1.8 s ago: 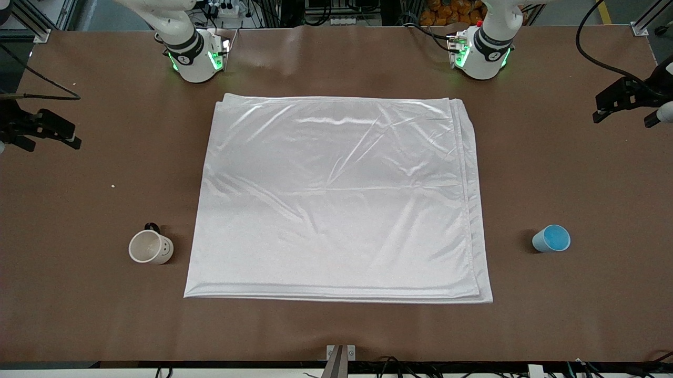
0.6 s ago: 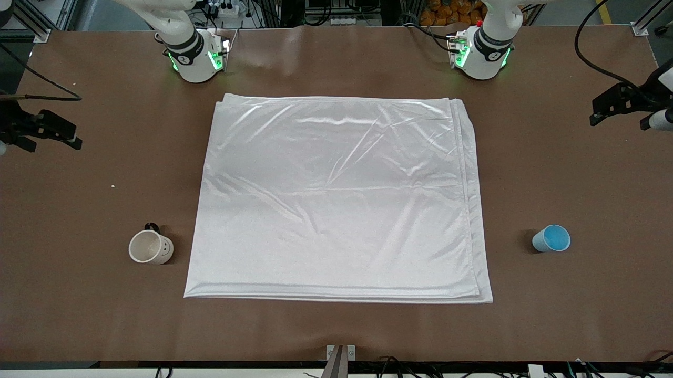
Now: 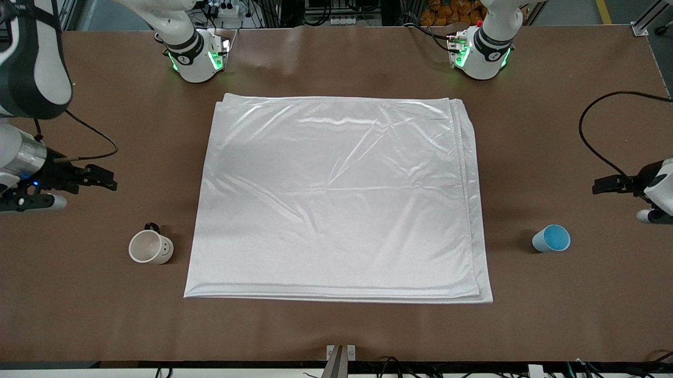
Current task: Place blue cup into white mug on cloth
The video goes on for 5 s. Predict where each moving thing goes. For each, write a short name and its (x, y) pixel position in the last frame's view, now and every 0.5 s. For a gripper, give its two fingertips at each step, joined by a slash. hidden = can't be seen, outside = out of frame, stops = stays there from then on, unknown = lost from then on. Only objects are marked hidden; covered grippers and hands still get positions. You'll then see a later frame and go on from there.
white mug: (151, 247) (151, 247) (151, 247) (151, 247) (151, 247) (144, 253) (171, 243) (254, 220) (321, 202) (338, 203) (336, 205)
blue cup: (551, 238) (551, 238) (551, 238) (551, 238) (551, 238) (556, 244) (567, 243) (545, 237) (489, 235) (453, 231) (423, 222)
left gripper: (116, 190)/(117, 183) (140, 209)/(141, 202) (157, 222)/(159, 214) (159, 230)/(164, 223) (157, 232)/(160, 229) (150, 237)/(154, 234) (176, 226)/(179, 223) (256, 205)/(260, 203) (319, 189)/(323, 188) (335, 191)/(340, 190) (334, 193)/(339, 192)
right gripper: (593, 194)/(593, 187) (571, 226)/(571, 218) (560, 235)/(560, 228) (554, 240)/(554, 233) (555, 243)/(556, 238) (563, 247)/(564, 243) (572, 244)/(572, 239) (549, 237)/(549, 233) (491, 237)/(489, 233) (455, 233)/(453, 229) (424, 225)/(422, 220)

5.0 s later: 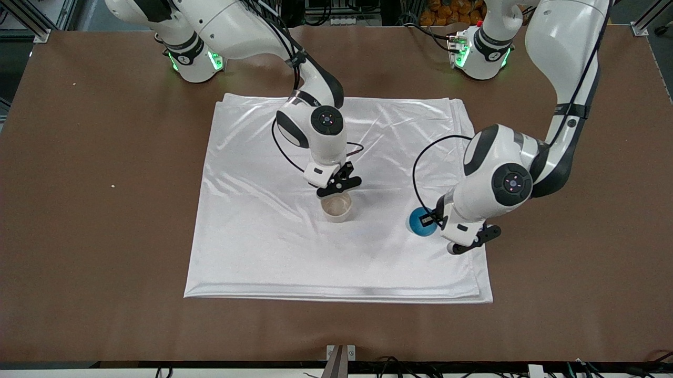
blue cup: (423, 222) (403, 213) (376, 199) (353, 189) (341, 190) (337, 198) stops
left gripper: (334, 193)/(339, 192) (329, 191)/(341, 189) (280, 166)/(290, 165) (193, 148)/(199, 144) (115, 151)/(118, 143) (88, 158)/(91, 150) (91, 161)/(94, 153) (97, 162)/(101, 154) (101, 162)/(104, 153) stops
right gripper: (424, 225)/(422, 220) (403, 215)/(401, 211) (376, 201)/(374, 197) (351, 190)/(349, 185) (339, 190)/(337, 186) (337, 196)/(335, 192) (337, 200)/(335, 195) (337, 202)/(332, 196) (359, 219)/(352, 212) (416, 242)/(410, 234) (484, 257)/(478, 249)

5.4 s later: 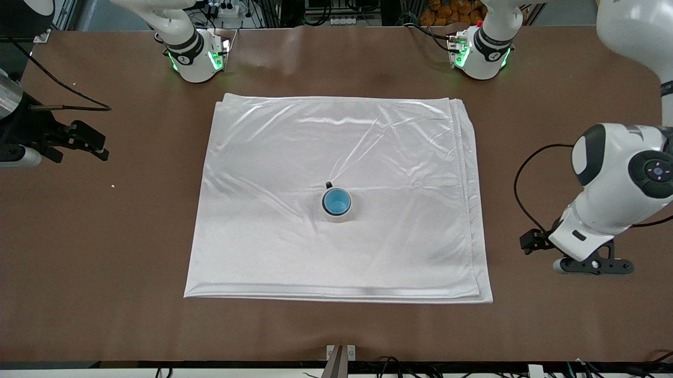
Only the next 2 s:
right gripper: (526, 254)/(520, 245) (562, 186)/(559, 176) (579, 124)/(578, 116) (572, 125)/(570, 116) (571, 126)/(569, 117)

